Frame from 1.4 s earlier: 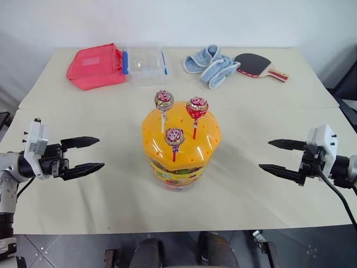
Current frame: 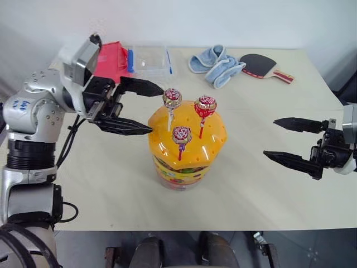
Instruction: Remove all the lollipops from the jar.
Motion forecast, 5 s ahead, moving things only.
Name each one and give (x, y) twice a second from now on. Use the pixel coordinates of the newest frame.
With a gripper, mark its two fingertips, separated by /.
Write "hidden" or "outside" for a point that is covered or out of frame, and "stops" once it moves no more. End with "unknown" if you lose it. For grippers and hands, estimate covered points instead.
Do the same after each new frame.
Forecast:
gold-wrapped lollipop with white stick: (171, 107) (171, 80) (172, 48) (148, 49) (113, 112) (84, 162) stops
purple lollipop: (180, 136) (180, 136) (180, 136) (180, 136) (180, 136) (180, 136) (180, 136) (180, 136) (180, 136) (178, 128) (163, 98)
left gripper: (164, 92)/(153, 130) (166, 75)/(162, 104) (164, 55)/(163, 71) (140, 60)/(141, 66) (107, 115)/(109, 120) (83, 159)/(85, 162) (85, 116)/(104, 128) (163, 113)/(146, 153) (186, 126)/(170, 158) (182, 138)/(183, 143) (171, 110)/(170, 115)
right gripper: (273, 122)/(263, 152) (281, 118)/(268, 148) (289, 116)/(274, 145) (290, 117)/(276, 147) (276, 119)/(267, 151) (266, 120)/(260, 152) (273, 113)/(267, 145) (284, 112)/(274, 145) (285, 111)/(274, 145) (280, 115)/(270, 152) (270, 122)/(263, 162)

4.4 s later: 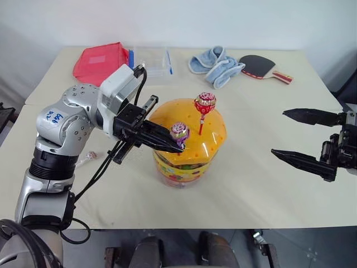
purple lollipop: (180, 136) (174, 94) (120, 115) (67, 136) (62, 135) (74, 125) (81, 119) stops
red lollipop: (202, 110) (202, 110) (202, 110) (202, 110) (202, 110) (202, 110) (202, 110) (202, 110) (200, 91) (275, 56) (273, 88)
left gripper: (182, 146)/(183, 151) (182, 107)/(181, 112) (127, 124)/(127, 128) (71, 142)/(73, 145) (71, 126)/(76, 133) (92, 95)/(101, 110) (108, 87)/(113, 112) (118, 107)/(109, 146) (123, 109)/(113, 149) (112, 102)/(104, 142) (109, 108)/(107, 141)
right gripper: (282, 113)/(271, 150) (272, 122)/(264, 161) (261, 124)/(256, 163) (249, 126)/(247, 165) (247, 119)/(244, 158) (247, 107)/(242, 145) (227, 100)/(224, 138) (187, 103)/(187, 135) (186, 97)/(185, 102) (266, 61)/(263, 65) (267, 86)/(261, 98)

